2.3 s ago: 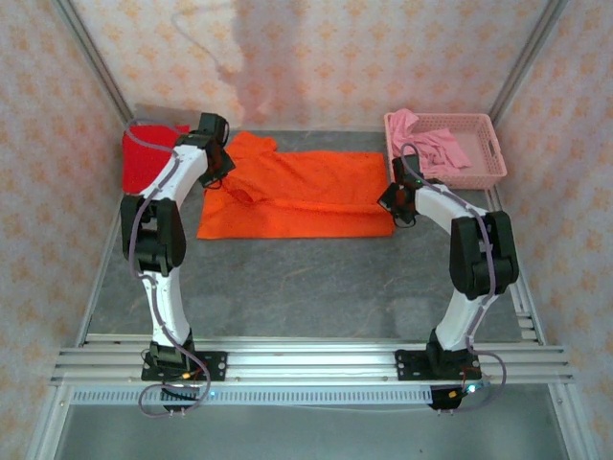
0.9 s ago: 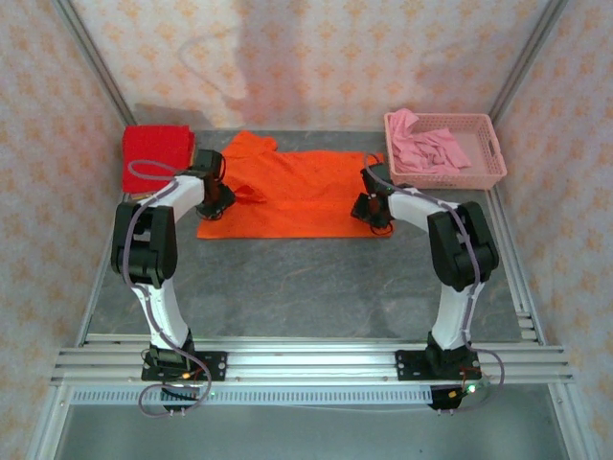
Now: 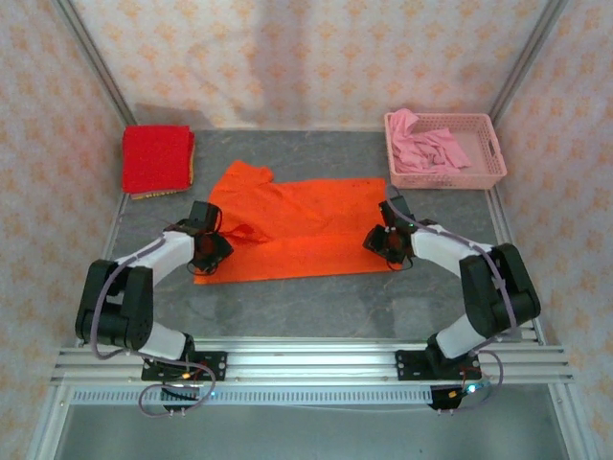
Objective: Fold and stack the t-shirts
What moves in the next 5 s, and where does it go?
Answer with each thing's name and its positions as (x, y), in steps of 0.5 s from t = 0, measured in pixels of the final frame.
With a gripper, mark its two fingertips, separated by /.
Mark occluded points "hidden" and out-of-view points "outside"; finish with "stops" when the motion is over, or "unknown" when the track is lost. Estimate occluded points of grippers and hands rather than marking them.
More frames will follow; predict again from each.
orange t-shirt: (296, 227) (296, 228) (296, 228) (296, 228) (296, 230) (295, 237) (295, 242) stops
robot's left gripper: (216, 261)/(226, 253) (229, 243)/(239, 233) (242, 221)/(251, 211) (233, 209)/(258, 189) (225, 245)/(242, 233) (216, 261)/(235, 246) (214, 190)/(236, 176) (222, 178)/(238, 171) (227, 179)/(237, 175) (232, 178)/(232, 178) (232, 178)/(232, 178)
robot's right gripper: (370, 245)/(382, 251) (361, 233)/(375, 240) (363, 233)/(377, 240) (362, 218)/(378, 225) (359, 224)/(375, 230) (364, 238)/(380, 246) (359, 203)/(375, 211) (360, 209)/(377, 217) (361, 211)/(378, 219) (367, 209)/(384, 217) (370, 179)/(383, 185)

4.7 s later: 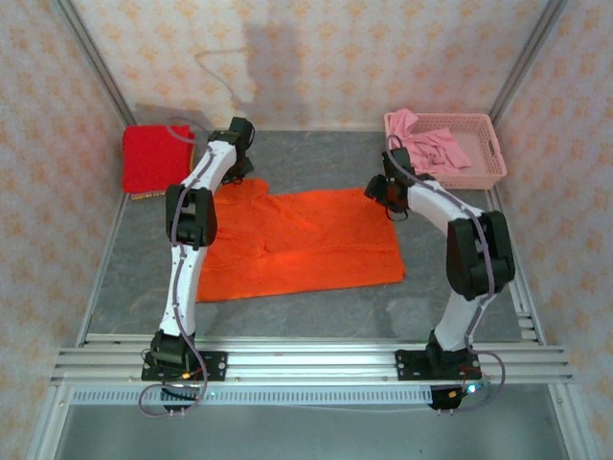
orange t-shirt: (295, 242) (295, 242) (295, 242) (295, 242) (295, 242) (295, 241) (296, 246) (299, 254) (301, 259) stops
robot's left gripper: (232, 178)/(232, 178) (232, 178)/(232, 178) (231, 179)/(232, 179) (232, 179)/(232, 179) (226, 169)/(226, 169) (214, 175)/(214, 174) (210, 198)/(210, 198) (207, 220)/(207, 220) (206, 247)/(206, 247) (205, 268)/(205, 268) (207, 279)/(207, 279)
robot's right gripper: (372, 193)/(387, 201) (371, 182)/(383, 187) (372, 186)/(382, 189) (377, 189)/(377, 189) (380, 178)/(380, 178) (386, 187)/(386, 187) (391, 196)/(391, 196) (396, 210)/(396, 210) (396, 214)/(397, 215) (398, 232)/(398, 232) (398, 245)/(398, 245)

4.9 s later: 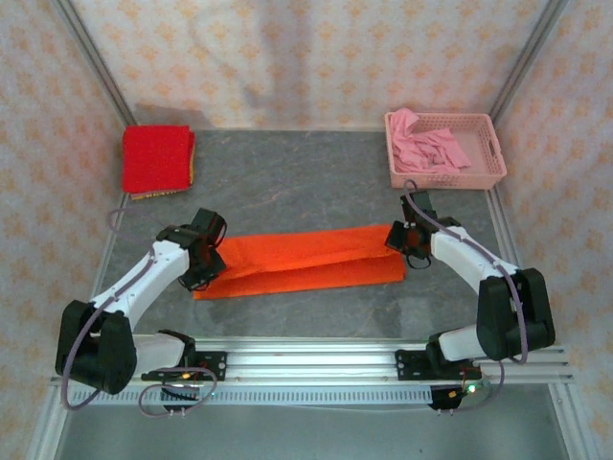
robot's left gripper: (207, 277)/(207, 277) (207, 282)/(207, 282) (204, 274)/(204, 274) (192, 290)/(212, 280) (199, 269)/(215, 259) (206, 279)/(223, 269) (216, 242)/(226, 236) (209, 242)/(217, 237) (185, 253)/(208, 238) (210, 247)/(220, 241) (220, 242)/(227, 237)
robot's right gripper: (398, 243)/(398, 243) (396, 251)/(396, 251) (395, 254)/(395, 254) (386, 249)/(403, 257) (364, 240)/(380, 245) (368, 253)/(378, 256) (372, 256)/(381, 259) (373, 256)/(381, 259) (375, 255)/(382, 258) (366, 244)/(380, 249) (361, 245)/(372, 248)

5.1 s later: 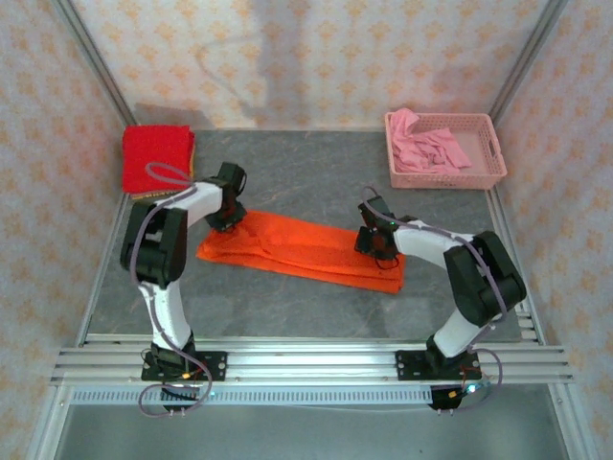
orange t-shirt: (303, 251) (292, 247) (281, 242) (279, 241) (279, 241) (288, 239) (300, 236) (310, 234) (315, 233) stops
robot's left gripper: (224, 227)/(231, 223) (240, 185)/(247, 182) (244, 176)/(254, 170) (210, 154)/(238, 138) (199, 246)/(229, 228) (194, 276)/(222, 254) (203, 275)/(230, 254) (233, 272)/(263, 258) (240, 270)/(271, 258) (242, 269)/(273, 259) (245, 267)/(276, 258)
robot's right gripper: (362, 246)/(373, 250) (347, 261)/(358, 264) (306, 274)/(317, 275) (295, 223)/(313, 224) (277, 187)/(293, 188) (270, 183)/(271, 183) (296, 179)/(297, 179) (343, 176)/(343, 177) (319, 164)/(330, 167) (312, 174)/(320, 177) (308, 174)/(308, 174)

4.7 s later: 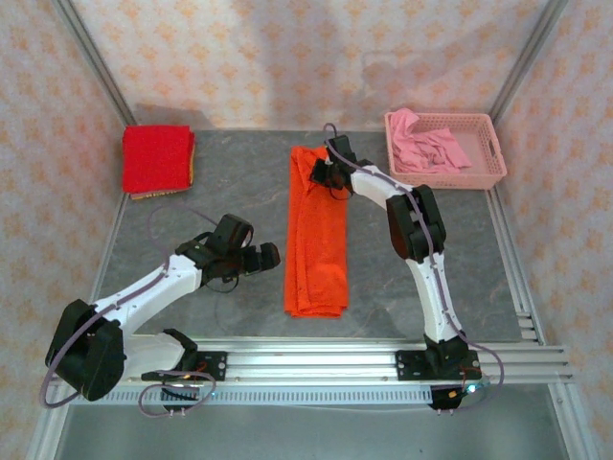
robot's left gripper: (244, 268)/(275, 259) (245, 267)/(276, 257) (245, 267)/(275, 258) (244, 267)/(275, 258) (246, 266)/(276, 257) (259, 283)/(281, 277) (275, 306)/(291, 303) (285, 309)/(298, 306) (286, 309)/(293, 307) stops
robot's right gripper: (314, 176)/(315, 176) (294, 168)/(301, 169) (290, 173)/(300, 176) (284, 180)/(295, 184) (295, 174)/(308, 178) (334, 225)/(348, 230) (347, 284)/(359, 290) (342, 302)/(354, 308) (337, 300)/(349, 306) (336, 300)/(342, 304) (334, 301)/(340, 304)

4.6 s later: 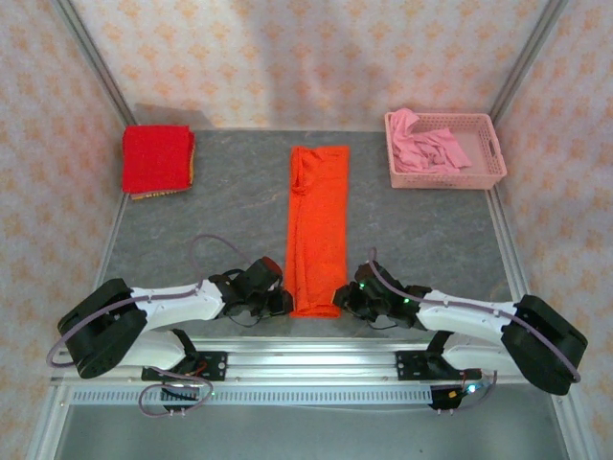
orange t-shirt: (317, 233) (317, 234) (317, 234) (317, 232) (318, 220) (318, 213) (318, 206) (318, 204) (319, 202) stops
robot's left gripper: (286, 309)/(292, 307) (287, 308)/(289, 308) (295, 302)/(295, 302) (291, 304)/(292, 304) (291, 279)/(291, 279) (289, 247)/(289, 247) (292, 232)/(292, 232) (296, 221)/(296, 221) (299, 214)/(299, 214) (302, 211)/(302, 211) (285, 210)/(311, 201)
robot's right gripper: (335, 300)/(342, 304) (335, 302)/(338, 304) (338, 301)/(338, 301) (340, 303)/(340, 303) (342, 275)/(342, 275) (336, 249)/(337, 249) (335, 232)/(336, 232) (335, 221)/(335, 221) (337, 216)/(337, 217) (338, 210)/(339, 210) (337, 196)/(352, 202)

